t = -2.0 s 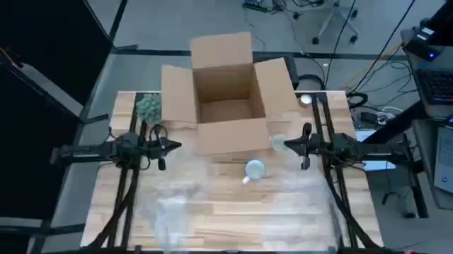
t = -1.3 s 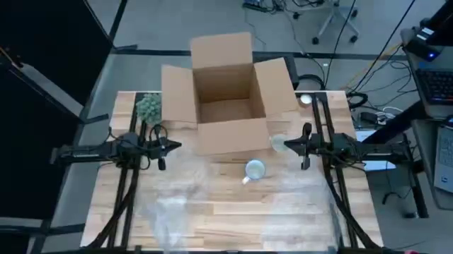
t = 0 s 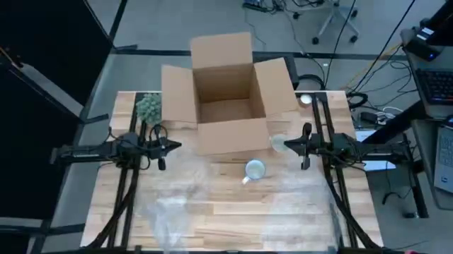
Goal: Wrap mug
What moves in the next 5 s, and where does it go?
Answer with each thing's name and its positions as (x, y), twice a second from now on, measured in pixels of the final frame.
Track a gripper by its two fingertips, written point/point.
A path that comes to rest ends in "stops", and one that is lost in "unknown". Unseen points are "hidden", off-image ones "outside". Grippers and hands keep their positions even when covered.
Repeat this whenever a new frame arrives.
left gripper: (181, 144)/(181, 145) (181, 144)/(181, 145) (181, 144)/(181, 145) (181, 144)/(181, 145) (181, 143)/(181, 144) (182, 144)/(182, 145) (180, 143)/(180, 145) (183, 145)/(183, 147) (195, 176)/(195, 178) (220, 192)/(219, 195) (251, 185)/(250, 191)

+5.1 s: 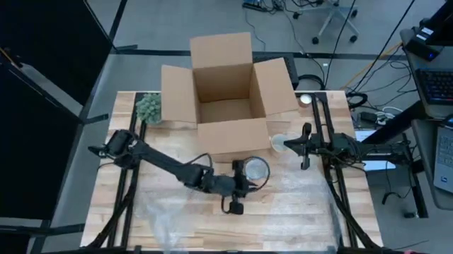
white patterned mug: (254, 171) (254, 170) (254, 169) (253, 169) (250, 176) (235, 184) (202, 183) (180, 186) (170, 187) (163, 186) (160, 190)
clear bubble wrap sheet: (173, 192) (173, 192) (173, 192) (173, 192) (173, 192) (173, 192) (173, 192) (173, 192) (173, 192) (173, 192) (183, 194)
left gripper: (257, 184)/(256, 190) (251, 180)/(251, 187) (245, 176)/(246, 184) (245, 179)/(245, 182) (243, 186)/(243, 189) (228, 193)/(229, 197) (197, 193)/(198, 197) (177, 196)/(179, 199) (167, 197)/(169, 200) (162, 197)/(163, 200) (161, 200)/(162, 203)
right gripper: (284, 142)/(284, 144) (284, 142)/(284, 144) (284, 142)/(284, 144) (284, 142)/(284, 144) (284, 142)/(284, 144) (283, 142)/(283, 144) (284, 141)/(284, 144) (282, 149)/(282, 151) (264, 171)/(264, 173) (226, 192)/(226, 194) (215, 192)/(215, 194)

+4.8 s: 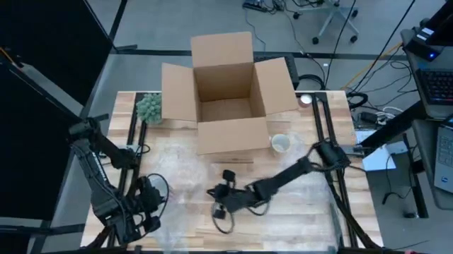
white patterned mug: (160, 188) (161, 191) (162, 194) (166, 192) (170, 190) (188, 192) (208, 191) (211, 190) (214, 193) stops
clear bubble wrap sheet: (173, 192) (197, 198) (222, 204) stops
left gripper: (160, 199)/(161, 202) (162, 202)/(163, 205) (163, 205)/(165, 207) (168, 201)/(169, 204) (172, 198)/(173, 200) (184, 199)/(185, 201) (210, 201)/(211, 204) (213, 198)/(214, 203) (215, 192)/(215, 204) (177, 197)/(180, 211) (168, 209)/(175, 223)
right gripper: (207, 190)/(207, 193) (226, 193)/(227, 195) (246, 196)/(246, 198) (239, 197)/(240, 199) (232, 198)/(233, 200) (229, 190)/(229, 193) (239, 190)/(239, 192) (236, 190)/(237, 192) (236, 191)/(237, 193) (238, 193)/(238, 195) (237, 195)/(238, 197)

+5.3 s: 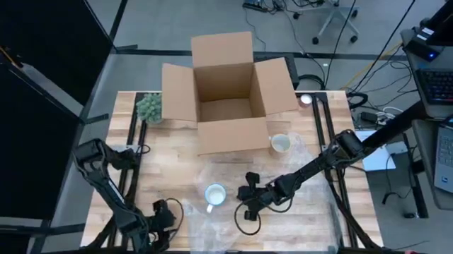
clear bubble wrap sheet: (220, 202) (220, 202) (220, 202) (220, 202) (220, 203) (217, 205) (216, 205) (216, 206) (215, 206) stops
left gripper: (169, 217)/(177, 230) (183, 218)/(186, 231) (189, 214)/(191, 227) (192, 212)/(194, 224) (187, 208)/(188, 214) (172, 210)/(174, 216) (170, 218)/(174, 226) (169, 226)/(174, 235) (164, 229)/(169, 237) (156, 222)/(158, 226) (151, 212)/(153, 216)
right gripper: (237, 195)/(238, 198) (236, 195)/(237, 197) (236, 194)/(237, 196) (236, 194)/(237, 196) (236, 194)/(237, 196) (236, 194)/(237, 196) (236, 194)/(237, 196) (236, 194)/(237, 196) (236, 193)/(237, 195) (236, 189)/(236, 191) (240, 183)/(240, 186)

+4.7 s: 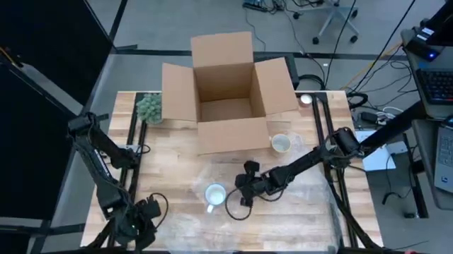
left gripper: (154, 217)/(156, 220) (149, 209)/(151, 213) (144, 201)/(146, 204) (158, 202)/(160, 204) (171, 205)/(173, 208) (170, 195)/(173, 199) (183, 188)/(177, 199) (185, 190)/(182, 195) (182, 193)/(182, 196) stops
right gripper: (236, 183)/(236, 186) (242, 183)/(243, 186) (246, 188)/(246, 190) (245, 191)/(246, 193) (244, 187)/(244, 189) (246, 189)/(246, 192) (237, 190)/(239, 199) (220, 199)/(223, 211) (212, 199)/(215, 212) (213, 199)/(215, 210) (211, 202)/(212, 207)

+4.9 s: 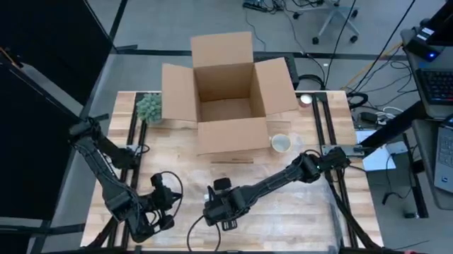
white patterned mug: (219, 195) (210, 200) (207, 196) (205, 193) stops
clear bubble wrap sheet: (207, 207) (207, 207) (206, 206) (205, 205) (205, 204) (205, 204) (205, 204) (205, 204) (208, 201) (213, 200) (215, 200)
left gripper: (181, 195)/(180, 197) (183, 194)/(182, 196) (183, 193)/(182, 196) (184, 193)/(183, 195) (180, 194)/(180, 198) (162, 198)/(164, 206) (146, 204)/(149, 213) (149, 207)/(152, 213) (168, 195)/(171, 206) (190, 186)/(192, 197) (191, 184)/(195, 195)
right gripper: (212, 202)/(214, 207) (205, 205)/(207, 210) (203, 201)/(205, 205) (202, 198)/(204, 206) (208, 195)/(211, 207) (224, 198)/(227, 211) (235, 200)/(238, 212) (243, 194)/(246, 206) stops

